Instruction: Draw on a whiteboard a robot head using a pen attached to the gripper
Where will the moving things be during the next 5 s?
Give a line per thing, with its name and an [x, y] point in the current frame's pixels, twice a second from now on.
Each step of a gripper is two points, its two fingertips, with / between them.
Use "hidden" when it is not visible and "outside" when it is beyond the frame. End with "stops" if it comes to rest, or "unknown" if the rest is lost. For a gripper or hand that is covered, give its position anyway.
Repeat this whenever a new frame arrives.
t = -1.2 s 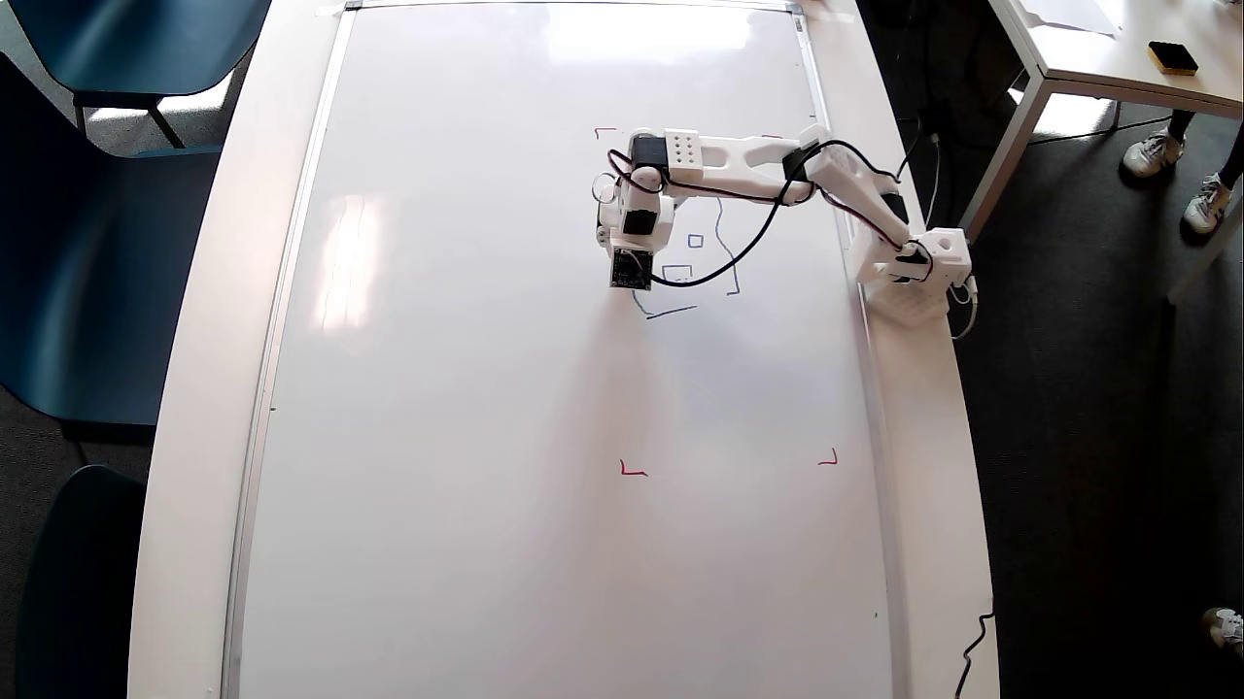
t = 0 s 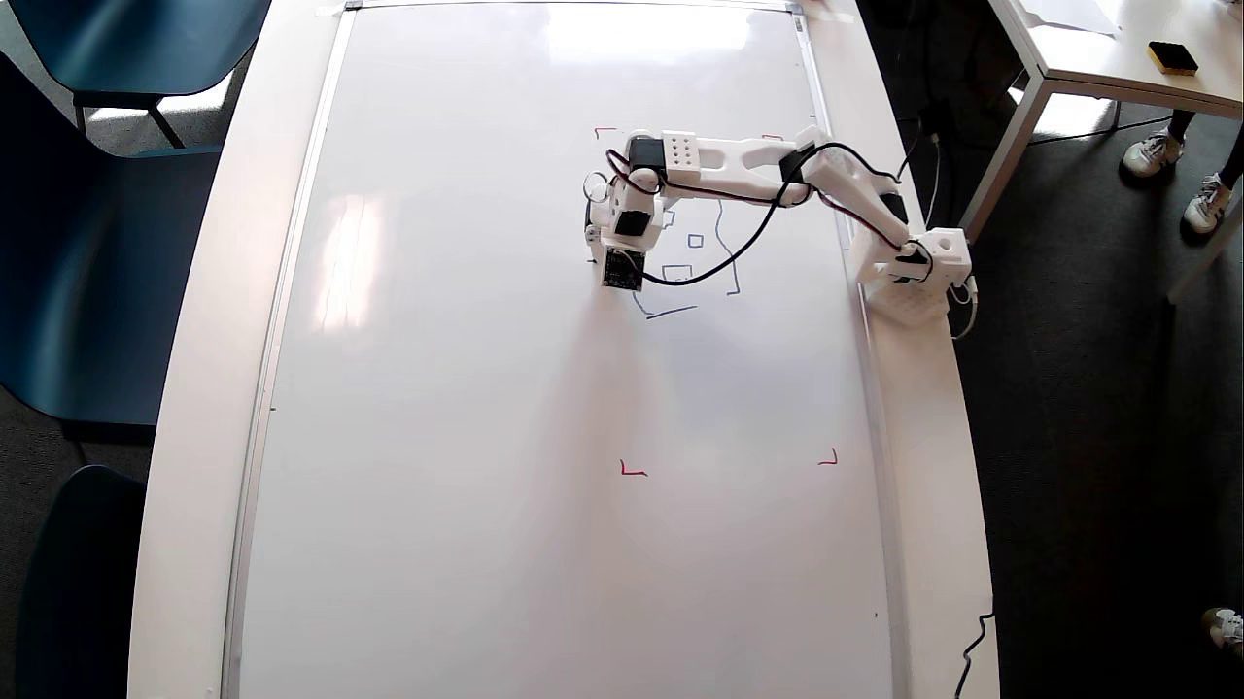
white marker pen: [591, 233] [604, 209] [597, 227] [593, 231] [589, 231] [589, 239] [589, 248] [578, 242] [576, 227] [584, 219] [589, 224]
gripper: [603, 275]/[603, 275] [607, 245]/[607, 245] [609, 270]/[609, 270] [600, 270]/[600, 270] [598, 273]/[598, 273] [597, 282]/[597, 282] [596, 293]/[596, 293] [583, 288]/[583, 288] [588, 265]/[588, 265] [596, 261]/[596, 261] [600, 272]/[600, 271]

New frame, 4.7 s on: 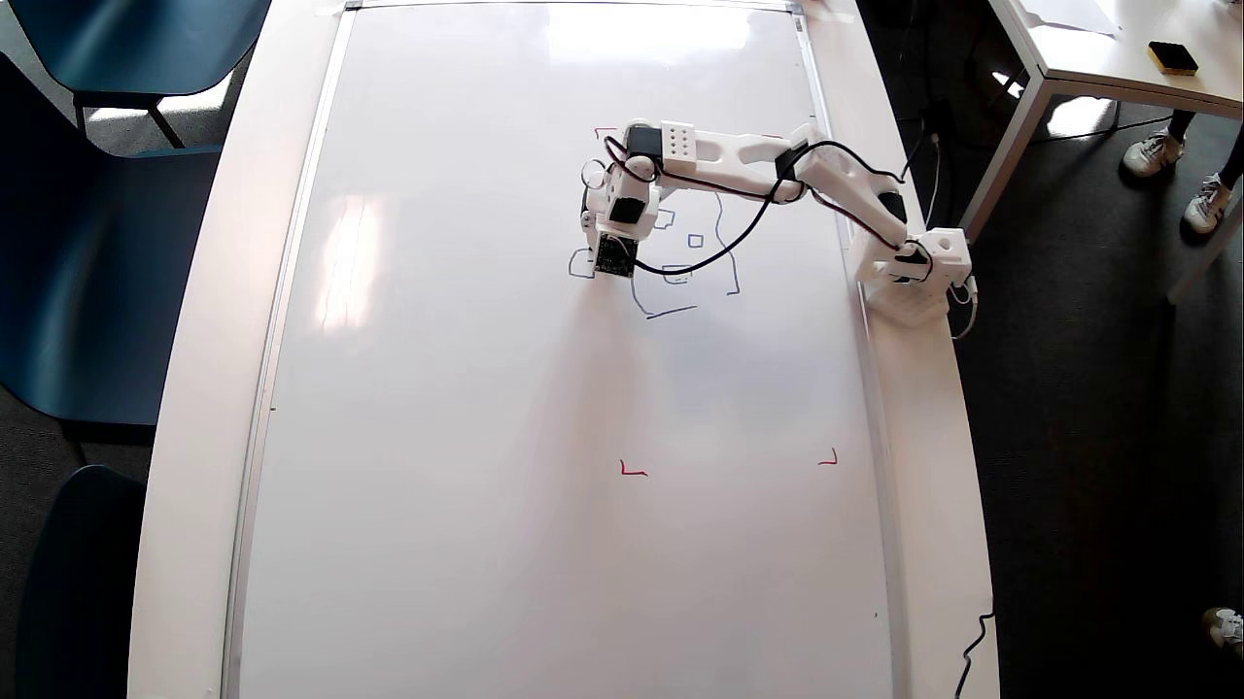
white marker pen: [587, 219] [590, 227] [620, 217] [683, 186] [751, 175] [797, 185] [791, 188] [811, 152] [861, 92] [925, 83] [945, 87]
gripper: [598, 261]/[598, 261] [600, 276]/[600, 276] [599, 246]/[599, 246] [648, 201]/[648, 201] [743, 217]/[743, 217] [781, 221]/[781, 221] [777, 227]/[777, 227] [744, 154]/[744, 153] [865, 68]/[865, 68] [977, 67]/[977, 67] [1011, 79]/[1011, 79]

